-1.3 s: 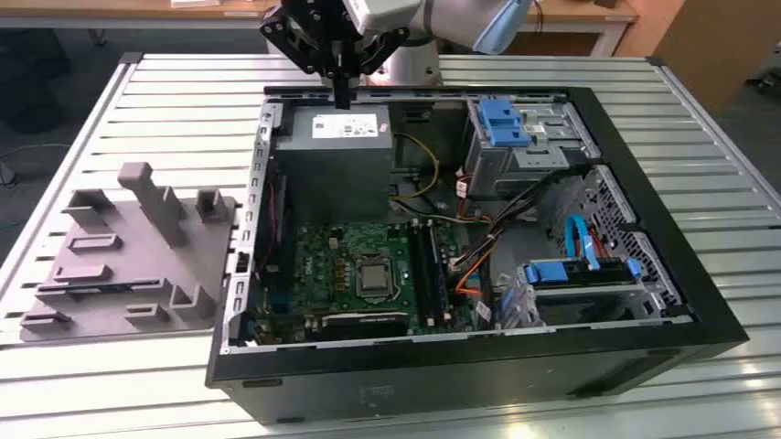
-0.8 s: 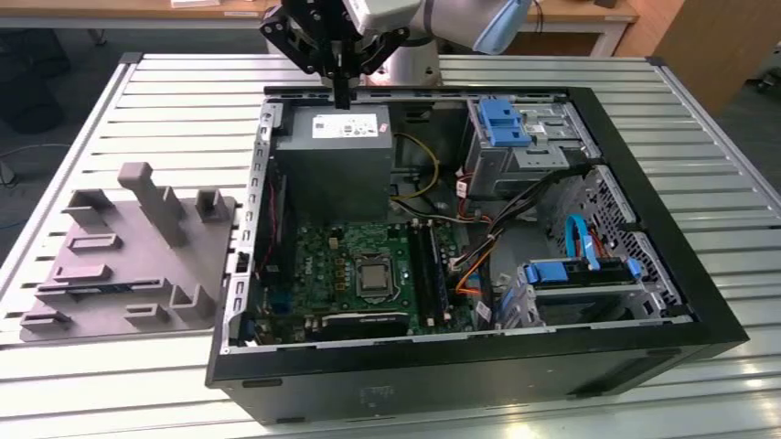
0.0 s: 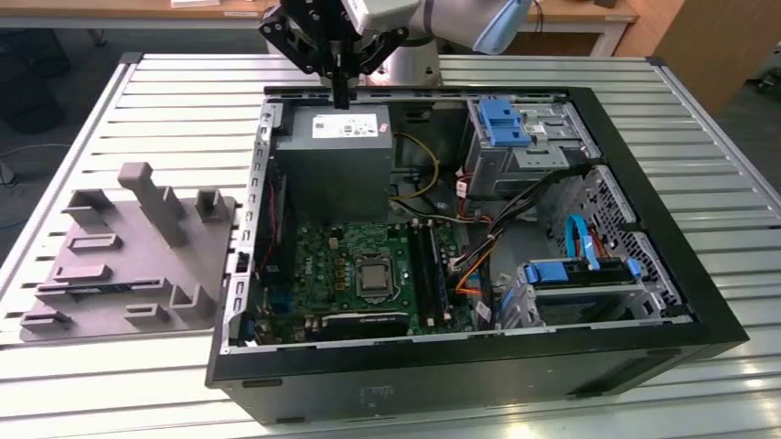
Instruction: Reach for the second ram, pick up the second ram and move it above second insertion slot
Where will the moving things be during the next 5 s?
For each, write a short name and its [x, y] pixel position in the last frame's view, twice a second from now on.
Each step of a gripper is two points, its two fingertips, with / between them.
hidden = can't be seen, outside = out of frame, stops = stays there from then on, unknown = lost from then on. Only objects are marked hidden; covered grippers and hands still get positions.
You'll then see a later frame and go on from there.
gripper: [344, 109]/[344, 109] [340, 109]/[339, 109] [333, 109]/[333, 109] [325, 110]/[325, 110] [316, 110]/[315, 110] [306, 110]/[306, 110] [294, 110]/[294, 110] [283, 111]/[282, 111] [271, 111]/[271, 111] [259, 112]/[259, 112] [246, 112]/[245, 112]

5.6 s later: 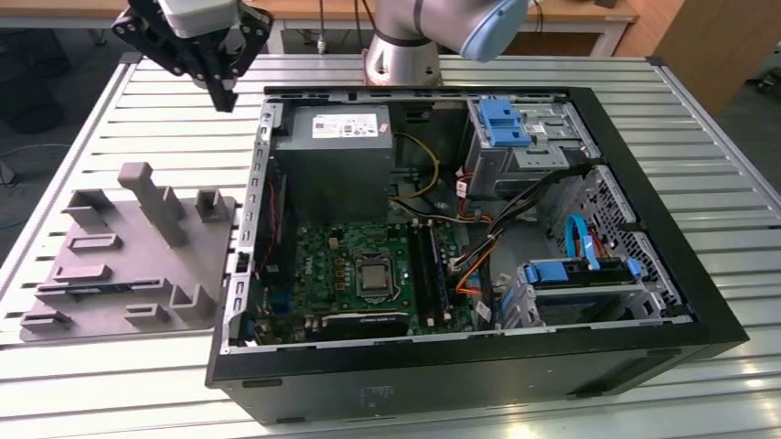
gripper: [231, 112]/[231, 112] [218, 113]/[218, 113] [205, 113]/[204, 113] [190, 114]/[189, 114] [175, 114]/[175, 114] [164, 115]/[163, 115] [153, 115]/[153, 115] [143, 115]/[143, 115] [134, 116]/[133, 116] [129, 117]/[129, 117] [127, 121]/[126, 121]

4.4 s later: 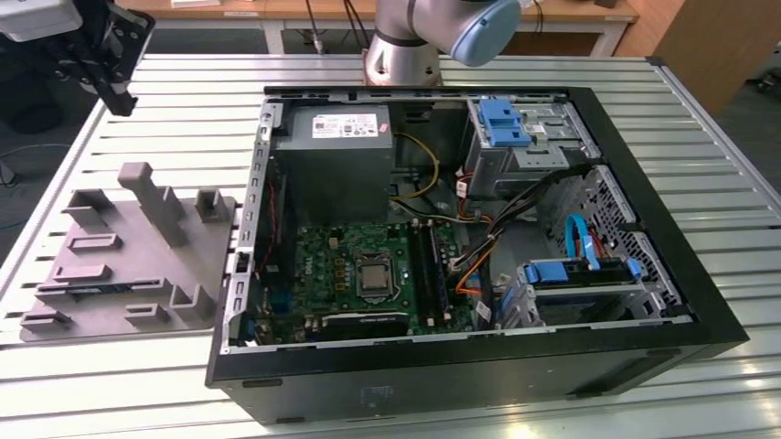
gripper: [130, 117]/[129, 117] [127, 120]/[127, 120] [124, 125]/[123, 125] [119, 129]/[119, 129] [116, 133]/[115, 133] [112, 137]/[112, 137] [109, 142]/[108, 142] [105, 147]/[104, 147] [100, 152]/[100, 152] [96, 157]/[96, 157] [93, 163]/[92, 163]

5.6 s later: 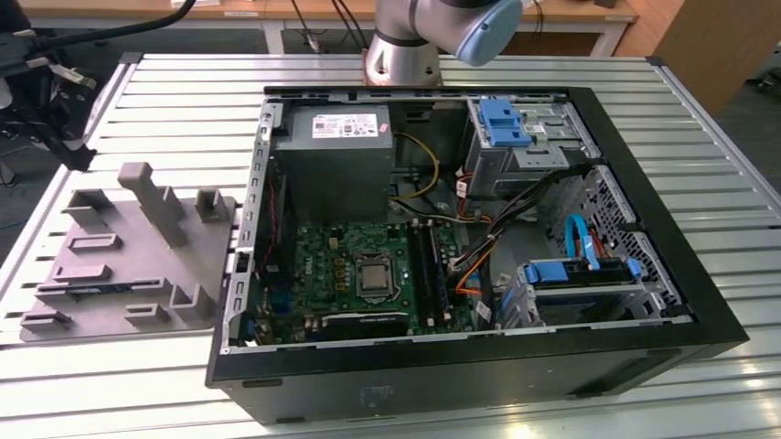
gripper: [88, 171]/[87, 171] [84, 178]/[84, 178] [82, 185]/[81, 185] [80, 191]/[80, 191] [80, 197]/[79, 197] [80, 203]/[79, 203] [80, 208]/[79, 208] [81, 213]/[81, 213] [81, 217]/[80, 217] [77, 222]/[76, 222] [74, 226]/[74, 226]

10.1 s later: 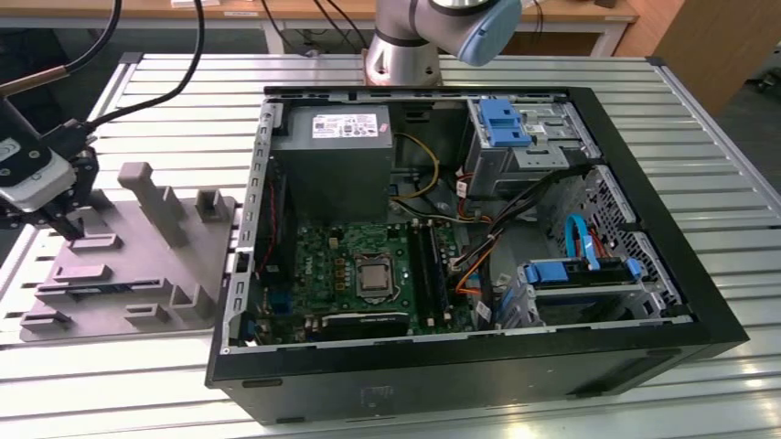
gripper: [82, 239]/[81, 239] [83, 240]/[82, 241] [83, 242]/[83, 242] [84, 244]/[84, 244] [85, 245]/[84, 246] [86, 247]/[85, 247] [86, 249]/[86, 249] [87, 250]/[86, 251] stops

